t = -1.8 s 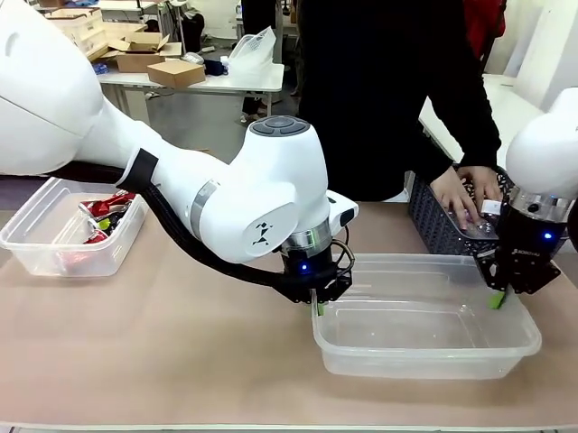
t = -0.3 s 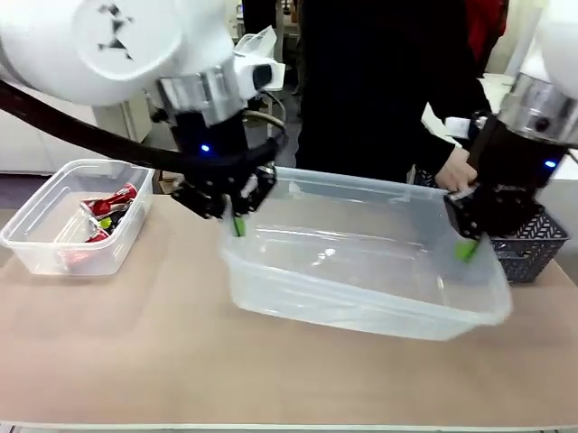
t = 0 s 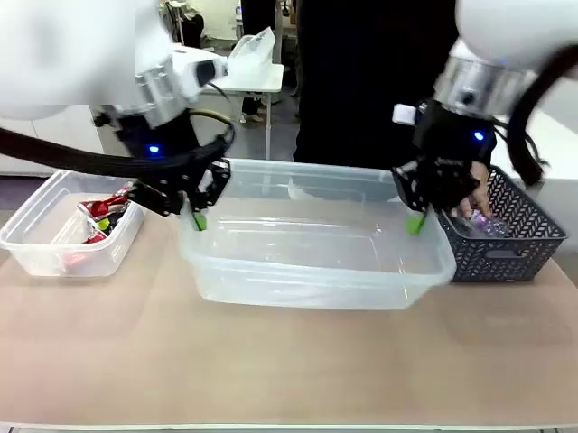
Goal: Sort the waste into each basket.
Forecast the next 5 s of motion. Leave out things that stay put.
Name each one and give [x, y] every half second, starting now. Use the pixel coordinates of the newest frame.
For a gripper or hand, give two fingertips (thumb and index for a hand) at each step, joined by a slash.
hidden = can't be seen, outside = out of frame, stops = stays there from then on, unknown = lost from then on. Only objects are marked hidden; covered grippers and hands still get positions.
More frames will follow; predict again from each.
clear plastic bin: [316, 235] [289, 217] [304, 215] stops
plastic bottle with blue cap and pink label: [483, 226] [479, 218] [483, 214] [471, 207] [458, 190] hidden [288, 138] [284, 201] [273, 253] [271, 254] [267, 254]
large clear bottle with black neck ring: [468, 233] [468, 233] [468, 233] [470, 231] [462, 226] [464, 226] [466, 226] [475, 162] [362, 65] [294, 134] [294, 185]
clear plastic cup: [497, 235] [497, 235] [497, 230] [513, 223] [496, 227] [499, 228] [499, 228] [499, 228] [499, 228] [498, 230] hidden
hand on the left: [464, 198]/[469, 216] [480, 191]/[477, 220] [477, 184]/[481, 208] [483, 193]/[494, 207] [459, 177]/[463, 187] [388, 119]/[394, 133] [304, 117]/[299, 136] [320, 96]/[334, 100] [348, 60]/[363, 61] [310, 101]/[303, 131] [352, 97]/[354, 119]
hand on the right: [470, 188]/[487, 215] [470, 188]/[489, 209] [477, 180]/[500, 207] [464, 169]/[475, 190] [463, 183]/[464, 201] outside [433, 198]/[467, 227] [445, 144]/[457, 173] [377, 79]/[380, 110] [474, 218]/[508, 228] [444, 146]/[452, 163]
robot's left gripper: [203, 226]/[201, 226] [188, 216]/[186, 216] [207, 214]/[206, 214] stops
robot's right gripper: [415, 232]/[412, 232] [393, 208]/[391, 208] [403, 205]/[400, 205] stops

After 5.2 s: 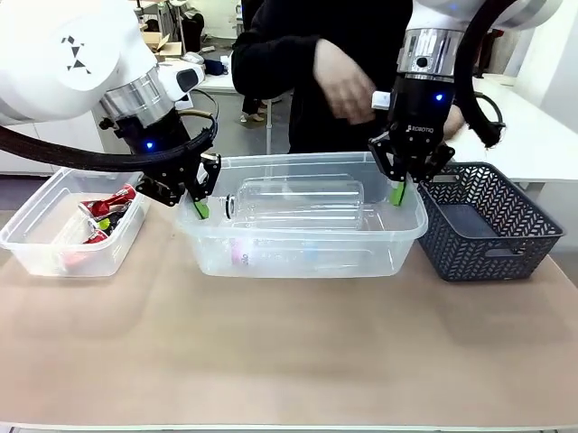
clear plastic bin: [302, 215] [302, 215] [302, 215] [302, 215] [302, 215] [301, 210] [298, 189] [294, 168] [296, 167] [292, 174] [292, 174]
plastic bottle with blue cap and pink label: [266, 253] [266, 254] [266, 255] [266, 255] [266, 255] [266, 250] [267, 224] [267, 198] [269, 198] [266, 206] [266, 205]
large clear bottle with black neck ring: [294, 206] [294, 214] [295, 215] [296, 215] [296, 215] [295, 210] [290, 188] [284, 166] [286, 165] [285, 171] [286, 172]
clear plastic cup: hidden [322, 120] [314, 167] [317, 172] [317, 172] [316, 169] [314, 153] [311, 136] [312, 136] [314, 148] [315, 149]
hand on the left: [368, 95]/[375, 114] [326, 107]/[329, 125] [312, 151]/[303, 167] [294, 150]/[289, 164] [267, 152]/[266, 172] [245, 150]/[248, 177] [242, 135]/[252, 170] [238, 119]/[256, 162] [241, 119]/[256, 162] [243, 124]/[251, 166] [240, 127]/[251, 165]
hand on the right: [432, 117]/[429, 136] [380, 101]/[379, 115] outside outside outside [357, 145]/[357, 183] [358, 136]/[351, 173] [359, 126]/[344, 163] [360, 126]/[346, 163] [359, 131]/[342, 170] [359, 131]/[342, 169]
robot's left gripper: [205, 215]/[204, 215] [205, 215]/[204, 215] [205, 215]/[204, 215] [205, 215]/[204, 215] [205, 215]/[204, 215] [205, 215]/[204, 215] [208, 183]/[206, 183] [218, 169]/[217, 170] [229, 166]/[208, 173] [228, 162]/[210, 170] [221, 172]/[217, 173]
robot's right gripper: [398, 205]/[396, 205] [398, 205]/[396, 205] [398, 205]/[396, 205] [398, 205]/[396, 205] [398, 205]/[396, 205] [398, 205]/[396, 205] [385, 171]/[383, 171] [372, 159]/[370, 159] [378, 160]/[366, 158] [379, 162]/[365, 161] [372, 161]/[363, 160]

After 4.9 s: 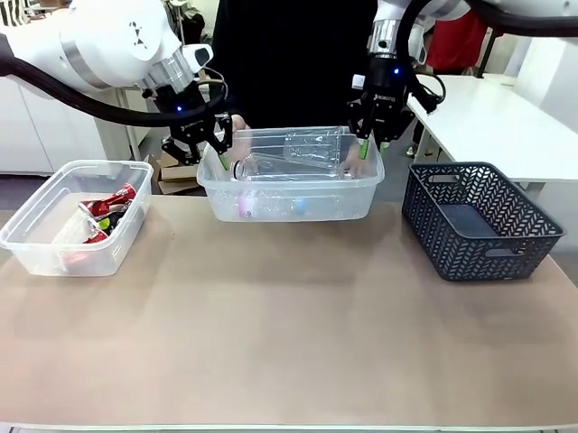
clear plastic bin: [291, 174] [295, 174] [295, 174] [295, 175] [293, 176] [292, 177] [296, 175] [291, 157] [211, 182] [189, 215] [184, 221]
plastic bottle with blue cap and pink label: [266, 206] [269, 205] [269, 205] [269, 205] [267, 206] [266, 206] [270, 201] [264, 170] [197, 184] [180, 207] [178, 211]
large clear bottle with black neck ring: [285, 172] [288, 171] [289, 172] [290, 172] [289, 173] [287, 174] [292, 174] [287, 156] [219, 184] [207, 213] [205, 218]
clear plastic cup: [313, 149] [318, 149] [321, 151] [327, 156] [329, 161] [327, 165] [334, 167] [325, 162] [240, 179] [212, 227] [207, 236]
hand on the left: [242, 124]/[250, 166] [236, 132]/[252, 165] [236, 133]/[251, 166] [236, 134]/[249, 167] [234, 135]/[245, 168] [232, 136]/[242, 168] [240, 130]/[246, 166] [245, 119]/[239, 141] [221, 141]/[215, 155] [200, 163]/[206, 174] [220, 169]/[215, 185]
hand on the right: [358, 131]/[340, 170] [362, 132]/[345, 169] [362, 131]/[347, 169] [360, 129]/[350, 169] [357, 129]/[351, 170] [355, 133]/[350, 172] [365, 136]/[357, 175] [357, 135]/[339, 180] [313, 160]/[306, 177] [324, 166]/[316, 176] [345, 176]/[344, 185]
robot's left gripper: [220, 171]/[219, 172] [219, 173]/[217, 174] [219, 174]/[217, 174] [232, 166]/[199, 177] [231, 138]/[188, 152] [220, 137]/[173, 153] [222, 138]/[176, 154] [222, 137]/[177, 153] [222, 137]/[177, 153] [214, 135]/[165, 154] [178, 196]/[121, 219]
robot's right gripper: [375, 161]/[362, 159] [371, 161]/[368, 160] [371, 161]/[368, 160] [381, 159]/[362, 156] [410, 127]/[381, 122] [425, 132]/[380, 121] [425, 129]/[380, 118] [425, 129]/[380, 118] [425, 129]/[380, 118] [442, 124]/[394, 113] [519, 200]/[466, 191]

